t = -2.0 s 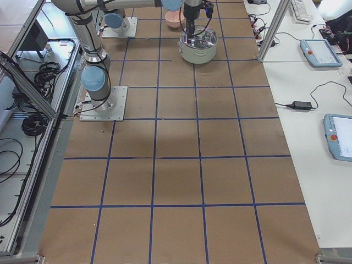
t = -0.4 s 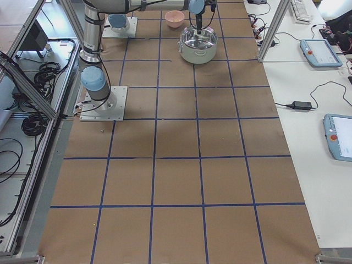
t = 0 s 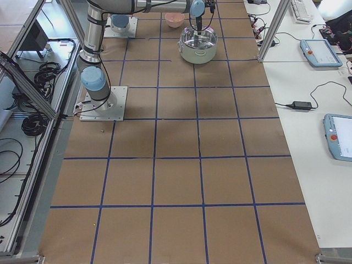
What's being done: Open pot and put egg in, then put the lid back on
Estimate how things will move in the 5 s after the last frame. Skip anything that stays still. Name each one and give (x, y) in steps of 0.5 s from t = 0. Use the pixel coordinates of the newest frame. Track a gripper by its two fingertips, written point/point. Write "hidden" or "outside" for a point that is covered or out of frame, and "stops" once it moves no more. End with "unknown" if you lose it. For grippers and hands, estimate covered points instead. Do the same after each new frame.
glass pot lid: (199, 37) (199, 37) (199, 36) (196, 36) (194, 36) (194, 39) (193, 41) stops
robot's left gripper: outside/(180, 6) (177, 5)/(178, 12) (175, 10)/(175, 16) (174, 13)/(172, 19) (175, 14)/(172, 20) (176, 15)/(172, 21) (176, 16)/(172, 21) (176, 16)/(172, 22) (175, 17)/(170, 23) stops
robot's right gripper: (199, 25)/(200, 34) (199, 25)/(200, 34) (199, 28)/(200, 34) (198, 27)/(198, 32) (194, 29)/(194, 34) (191, 38)/(192, 44) (196, 36)/(197, 42) (194, 35)/(195, 41) stops

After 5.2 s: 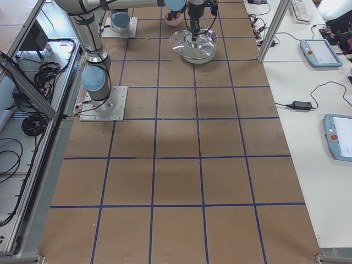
brown egg: (173, 21) (174, 21) (174, 21) (175, 20) (176, 19) (177, 18) hidden hidden hidden hidden (201, 40)
robot's left gripper: (174, 18)/(170, 24) (175, 19)/(171, 24) (174, 21)/(171, 24) (174, 21)/(172, 23) (175, 20)/(172, 23) (180, 14)/(178, 17) (188, 5)/(187, 8) (194, 10)/(195, 13) (201, 23)/(201, 26) (199, 29)/(200, 33) (201, 26)/(201, 32)

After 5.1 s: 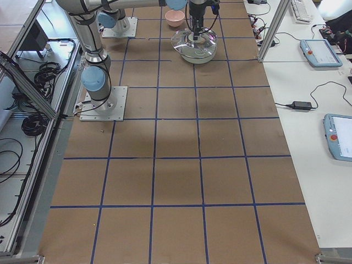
glass pot lid: (194, 42) (197, 37) (200, 32) (200, 32) (199, 34) stops
robot's left gripper: (201, 24)/(202, 30) (199, 4)/(199, 11) outside outside outside stops
robot's right gripper: (195, 33)/(196, 39) (199, 31)/(200, 37) (202, 22)/(202, 27) (201, 23)/(201, 28) (199, 26)/(200, 30) (199, 27)/(200, 31) (199, 28)/(199, 32) (199, 28)/(200, 33) (199, 28)/(200, 33) (199, 25)/(201, 33) (202, 24)/(204, 33)

